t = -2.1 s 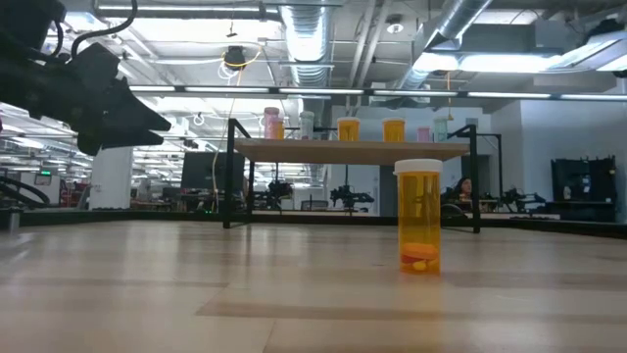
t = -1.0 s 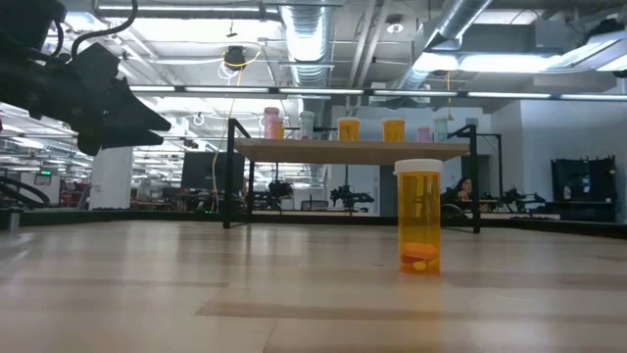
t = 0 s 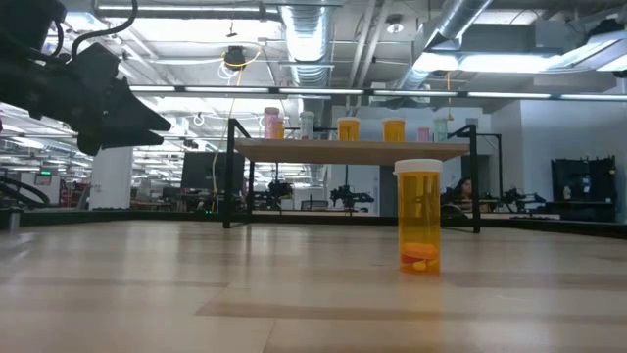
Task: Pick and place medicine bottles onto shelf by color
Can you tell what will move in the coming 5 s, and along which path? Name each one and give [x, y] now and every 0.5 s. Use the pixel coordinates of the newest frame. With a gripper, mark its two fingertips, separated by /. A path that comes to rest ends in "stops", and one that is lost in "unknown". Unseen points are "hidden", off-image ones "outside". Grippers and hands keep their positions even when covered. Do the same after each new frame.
pale green pill bottle: hidden hidden hidden hidden hidden hidden hidden [555, 117] [473, 99] [431, 97] [405, 120]
robot's right gripper: outside outside outside outside outside outside outside [550, 112]/[550, 127] [480, 89]/[480, 99] [429, 86]/[429, 92] [405, 118]/[406, 121]

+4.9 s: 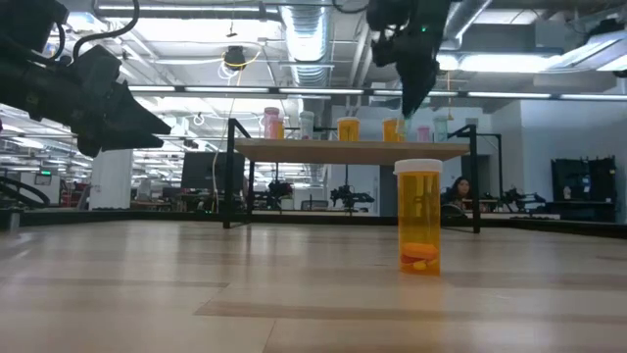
robot's right gripper: [407, 113]/[409, 116] [403, 122]/[405, 125] [401, 121]/[403, 124] [403, 126]/[405, 128] [403, 126]/[406, 129] [404, 125]/[408, 129] [410, 115]/[414, 119] [412, 57]/[414, 67] outside outside [492, 53]/[484, 69]

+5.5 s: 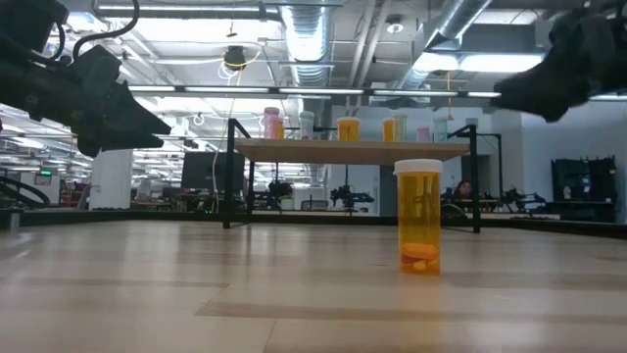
orange pill bottle with white cap: [418, 217] [418, 217] [418, 217] [418, 217] [418, 217] [418, 217] [418, 217] [418, 217] [418, 217] [419, 217] [412, 180]
robot's left gripper: [163, 145]/[169, 135] [162, 146]/[169, 134] [163, 146]/[171, 130] [160, 136]/[172, 120] [178, 92]/[182, 70] [241, 58]/[246, 39] [339, 125]/[339, 106] [379, 208]/[384, 197] [410, 206]/[423, 188] [416, 240]/[434, 231] [420, 232]/[429, 228]
robot's right gripper: [493, 88]/[490, 102] [497, 115]/[497, 131] [511, 70]/[492, 86] [514, 77]/[490, 93] [497, 100]/[480, 114] [497, 107]/[480, 119] stops

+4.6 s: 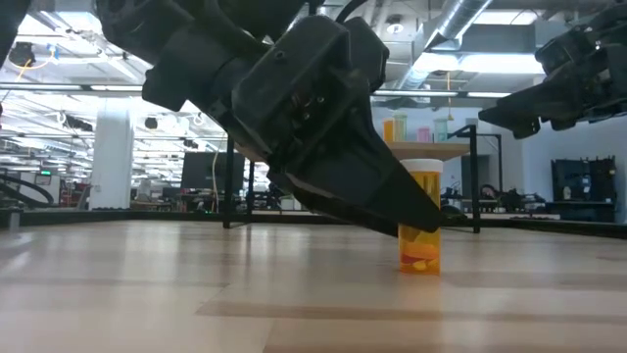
orange pill bottle with white cap: [419, 217] [410, 170] [392, 124] [365, 95] [356, 99] [356, 110] [360, 121] stops
teal pill bottle with white cap: hidden hidden hidden [307, 126] [307, 126] [307, 127] [312, 131] [320, 136] stops
robot's left gripper: [417, 237]/[435, 230] [423, 217]/[430, 212] [390, 122]/[396, 118] [360, 98]/[368, 95] [353, 104]/[361, 100] [353, 121]/[362, 117] [356, 132]/[365, 129] [355, 134]/[365, 131] [353, 135]/[368, 130] [354, 132]/[372, 126] [350, 112]/[368, 104]

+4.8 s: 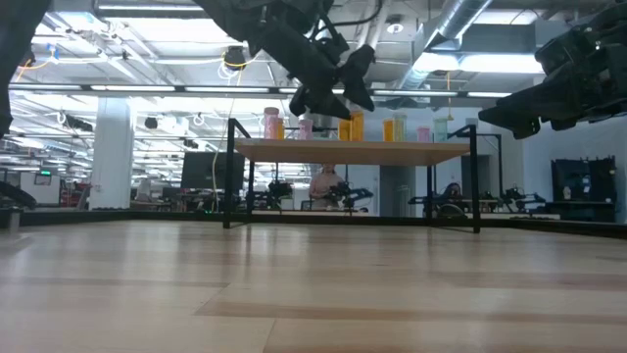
robot's left gripper: [354, 118]/[372, 110] [338, 100]/[355, 94] [328, 88]/[339, 86] [325, 128]/[330, 129] [326, 135]/[333, 138] [327, 136]/[333, 138] [325, 138]/[329, 139] [323, 139]/[325, 140] [320, 141]/[323, 140] [319, 142]/[324, 142] [328, 139]/[330, 138]

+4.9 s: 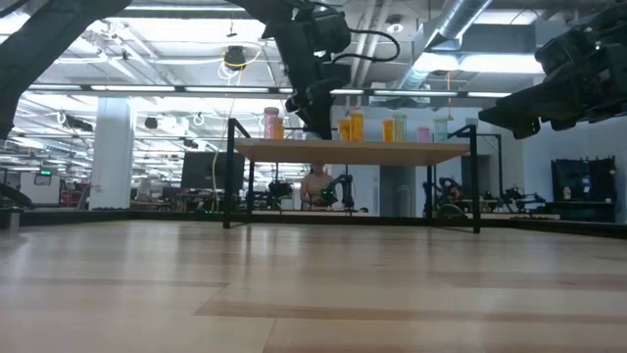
teal pill bottle with white cap: [320, 135] [333, 106] [329, 71] [324, 36] [303, 85] [272, 190] [298, 227] stops
robot's left gripper: [325, 141]/[326, 140] [339, 104]/[342, 103] [356, 27]/[360, 24] [354, 18]/[358, 14] [262, 87]/[263, 81] [260, 187]/[262, 185] [263, 184]/[266, 180] [292, 93]/[298, 76] [327, 54]/[339, 42] [322, 31]/[334, 15] [326, 1]/outside
robot's right gripper: [497, 108]/[480, 120] [497, 108]/[480, 120] [497, 108]/[480, 120] [497, 107]/[480, 119] [497, 107]/[480, 119] [497, 107]/[480, 119] [497, 107]/[480, 119] [497, 107]/[480, 119] [497, 105]/[479, 117] [496, 102]/[479, 115] [487, 49]/[475, 71]

